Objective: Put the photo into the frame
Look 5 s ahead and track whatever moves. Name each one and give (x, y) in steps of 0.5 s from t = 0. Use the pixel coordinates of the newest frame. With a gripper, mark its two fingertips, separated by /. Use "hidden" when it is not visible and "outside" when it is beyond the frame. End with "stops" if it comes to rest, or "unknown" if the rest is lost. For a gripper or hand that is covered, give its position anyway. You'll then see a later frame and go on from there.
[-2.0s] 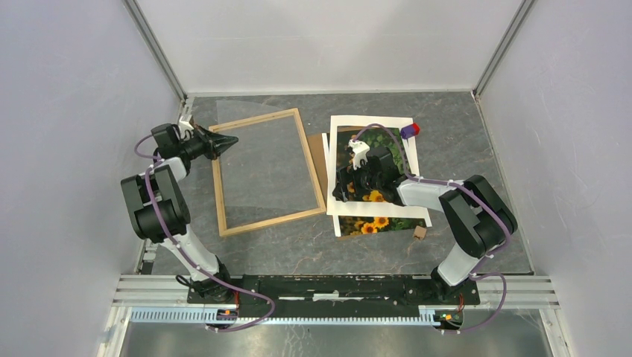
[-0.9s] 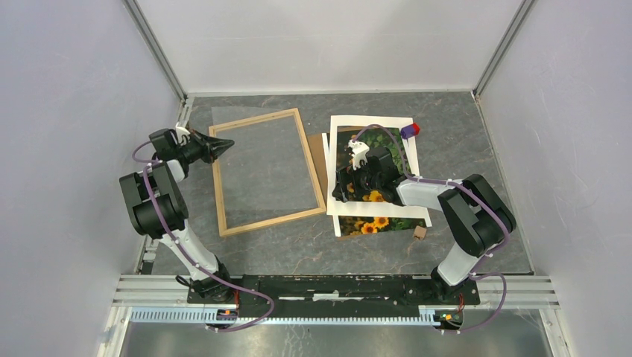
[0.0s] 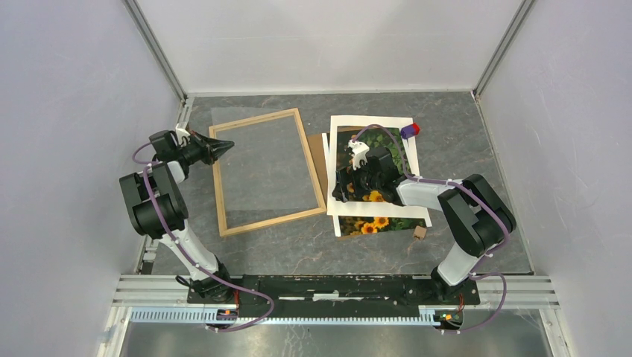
clear glass sheet: (265, 161) (265, 162) (265, 162) (265, 164) (265, 165) (266, 166) (266, 168) (266, 169) (264, 166) (266, 157) (274, 150)
robot's left gripper: (233, 143)/(233, 143) (232, 143)/(232, 143) (231, 143)/(231, 143) (231, 144)/(231, 144) (231, 146)/(231, 146) (232, 150)/(232, 148) (232, 161)/(233, 149) (228, 168)/(233, 153) (230, 161)/(230, 161) (233, 147)/(233, 147) (253, 116)/(253, 116)

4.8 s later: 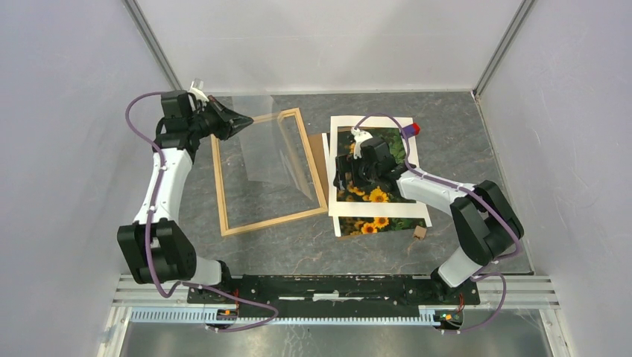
clear glass sheet: (274, 146) (275, 158) (276, 168) (273, 169) (271, 169) (270, 168) (269, 168) (269, 167) (269, 165) (269, 163) (270, 159)
robot's left gripper: (251, 120)/(251, 120) (257, 133)/(257, 133) (249, 164)/(249, 164) (244, 167)/(244, 167) (238, 166)/(238, 166) (237, 166)/(237, 166) (236, 167)/(236, 167) (234, 165)/(234, 165) (236, 162)/(236, 162) (237, 158)/(237, 158) (241, 156)/(241, 156)

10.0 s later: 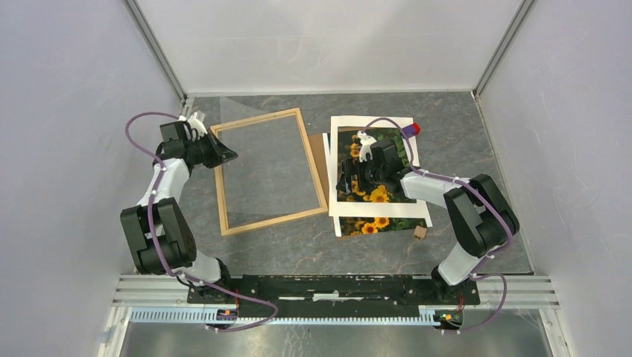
robot's left gripper: (237, 154)/(237, 154) (236, 152)/(236, 152) (237, 153)/(237, 153) (237, 151)/(237, 151) (237, 152)/(237, 152) (238, 156)/(238, 156) (235, 160)/(237, 159) (230, 166)/(240, 160) (224, 169)/(239, 159) (211, 168)/(230, 156) (226, 166)/(247, 155)

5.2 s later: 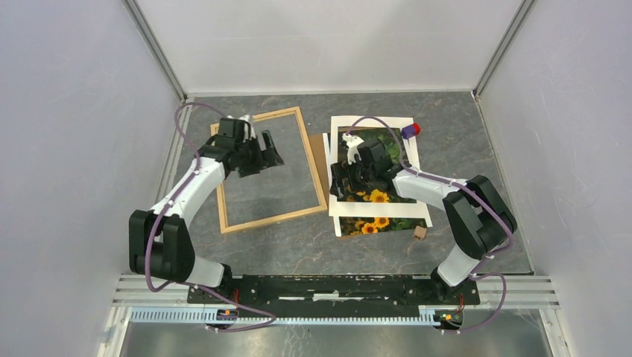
purple and red block: (410, 130) (410, 130) (410, 130) (410, 130) (410, 130) (409, 130) (408, 129) (407, 128) (403, 126) (398, 124) (393, 122)
robot's left gripper: (259, 169)/(281, 162) (308, 183)/(327, 178) (353, 208)/(371, 203) (356, 204)/(375, 196) (346, 209)/(366, 202) stops
robot's right gripper: (332, 191)/(352, 182) (367, 196)/(391, 187) (414, 198)/(439, 202) (412, 189)/(435, 195) (405, 187)/(427, 191) (400, 185)/(421, 189) (400, 183)/(421, 187) (400, 184)/(420, 188) (399, 180)/(418, 184) (397, 175)/(417, 179) (396, 168)/(414, 172)

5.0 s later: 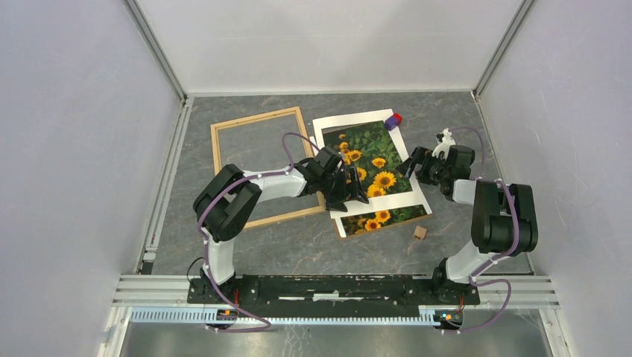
white mat border: (366, 163) (367, 163) (373, 164) (380, 166) (381, 170) (378, 175) (378, 178) (379, 167) (330, 130) (246, 112) (277, 158)
purple and red block: (393, 121) (395, 124) (409, 130) (422, 135) (427, 139) (428, 142) (427, 144) (427, 144) hidden hidden (427, 144)
robot's left gripper: (348, 209)/(367, 202) (348, 209)/(368, 202) (349, 209)/(368, 202) (349, 209)/(369, 202) (349, 209)/(368, 202) (356, 188)/(375, 184) (353, 175)/(370, 174) (342, 168)/(361, 168) (299, 142)/(320, 146) (237, 131)/(259, 133) (258, 134)/(283, 135)
robot's right gripper: (396, 168)/(414, 172) (395, 168)/(413, 173) (397, 180)/(413, 189) (401, 189)/(417, 199) (409, 199)/(414, 201) (413, 208)/(413, 208) (419, 200)/(419, 200) (419, 188)/(419, 188) (356, 119)/(356, 119) (280, 101)/(280, 101) (312, 169)/(312, 169)

